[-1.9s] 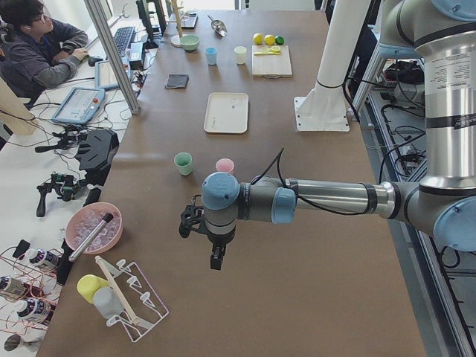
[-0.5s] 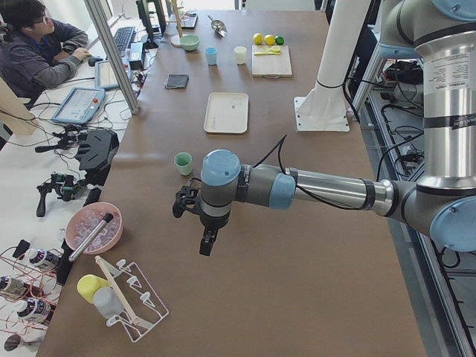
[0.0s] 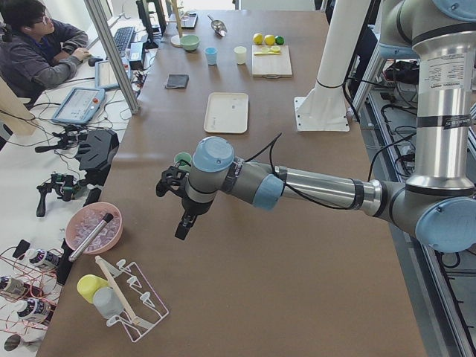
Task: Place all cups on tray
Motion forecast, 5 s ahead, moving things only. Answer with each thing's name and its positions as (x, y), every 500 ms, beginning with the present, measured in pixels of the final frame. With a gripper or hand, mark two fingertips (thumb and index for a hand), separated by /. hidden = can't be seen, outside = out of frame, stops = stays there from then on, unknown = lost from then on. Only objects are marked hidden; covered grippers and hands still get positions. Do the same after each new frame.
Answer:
pink cup: hidden hidden hidden (224, 170) (224, 167) (223, 164) (224, 156) (229, 138) (234, 120) (236, 118) (238, 119)
hand on the right: (54, 59)/(54, 64) (54, 59)/(54, 64) (54, 59)/(54, 64) (54, 59)/(54, 64) (54, 59)/(54, 64) (54, 59)/(54, 64) (54, 59)/(54, 64) (54, 59)/(54, 64) (54, 59)/(54, 64) (53, 52)/(52, 59) (51, 44)/(51, 52)
robot's left gripper: (182, 236)/(195, 213) (180, 220)/(193, 197) (194, 199)/(202, 176) (214, 189)/(218, 168) (221, 179)/(224, 161) (222, 178)/(223, 170) (220, 161)/(220, 161) (221, 132)/(221, 131) (233, 122)/(233, 122) (236, 123)/(236, 121) (232, 122)/(234, 108)
robot's right gripper: (233, 5)/outside (226, 7)/outside (220, 23)/(218, 15) (221, 36)/(220, 28) (220, 38)/(220, 30) (220, 38)/(219, 30) (220, 38)/(219, 30) (220, 38)/(220, 31) (220, 38)/(220, 31) (220, 39)/(220, 31) (214, 43)/(213, 35)

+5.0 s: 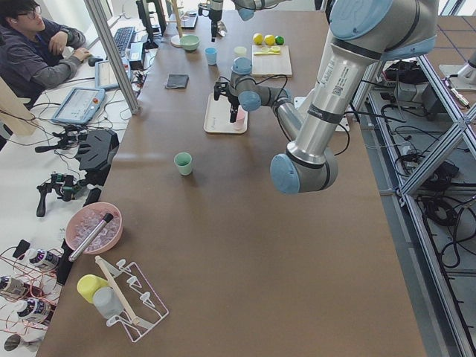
blue cup: (211, 56) (211, 56) (211, 56) (211, 59) (212, 69) (213, 80) (216, 88) (219, 91) stops
hand on the right: (51, 43)/(51, 51) (49, 35)/(46, 37) (48, 28)/(42, 23) (48, 21)/(39, 13) (48, 18)/(42, 11) (48, 14)/(44, 9) (51, 15)/(47, 11) (54, 17)/(48, 14) (54, 19)/(46, 16) stops
robot's left gripper: (231, 123)/(233, 108) (222, 127)/(225, 112) (221, 129)/(224, 114) (219, 129)/(223, 114) (205, 133)/(210, 117) (188, 149)/(195, 134) (186, 152)/(194, 137) (185, 155)/(193, 140) (180, 168)/(188, 153) (180, 175)/(185, 165) (182, 168)/(182, 167)
robot's right gripper: (213, 43)/(213, 35) (211, 47)/(211, 40) (211, 52)/(211, 48) (211, 53)/(211, 53) (207, 58)/(207, 58) (211, 77)/(211, 77) (219, 87)/(219, 86) (216, 87)/(217, 82) (213, 68)/(215, 61) (215, 49)/(217, 42) (219, 39)/(219, 33)

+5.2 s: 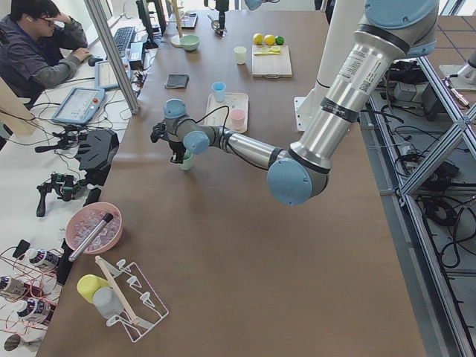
green cup: (184, 158) (195, 143) (205, 127) (213, 116) stops
pale yellow cup: (240, 55) (240, 55) (240, 55) (240, 55) (240, 55) (240, 55) (240, 55) (238, 57) (232, 60) (232, 69) (236, 83)
robot's left gripper: (181, 163)/(181, 162) (190, 142)/(190, 142) (207, 124)/(207, 124) (212, 120)/(212, 120) (208, 122)/(210, 112) (193, 126)/(197, 112) (191, 128)/(195, 113) (190, 128)/(195, 114) (182, 132)/(188, 117) (164, 160)/(173, 143) (151, 189)/(164, 171)
robot's right gripper: (221, 37)/(221, 30) (233, 35)/(232, 29) (236, 35)/(236, 28) (236, 36)/(236, 29) (237, 39)/(237, 32) (240, 46)/(239, 40) (241, 50)/(241, 46) (239, 51)/(239, 50) (232, 54)/(232, 54) (231, 66)/(231, 66) (237, 80)/(237, 80)

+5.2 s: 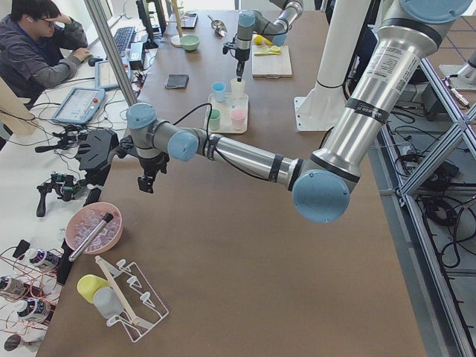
robot's left gripper: (151, 192)/(164, 174) (153, 196)/(165, 177) (159, 218)/(170, 197) (193, 262)/(201, 237) (211, 271)/(217, 244) (209, 266)/(217, 240) (208, 264)/(216, 238) (209, 265)/(217, 238) (212, 268)/(220, 241) (215, 272)/(222, 245) (214, 271)/(221, 244)
robot's right gripper: (238, 83)/(239, 83) (238, 86)/(239, 84) (229, 77)/(231, 70) (217, 54)/(218, 47) (212, 27)/(211, 19) (225, 15)/(223, 8) (237, 13)/(235, 6) (240, 12)/(239, 6) (243, 9)/(242, 2) stops

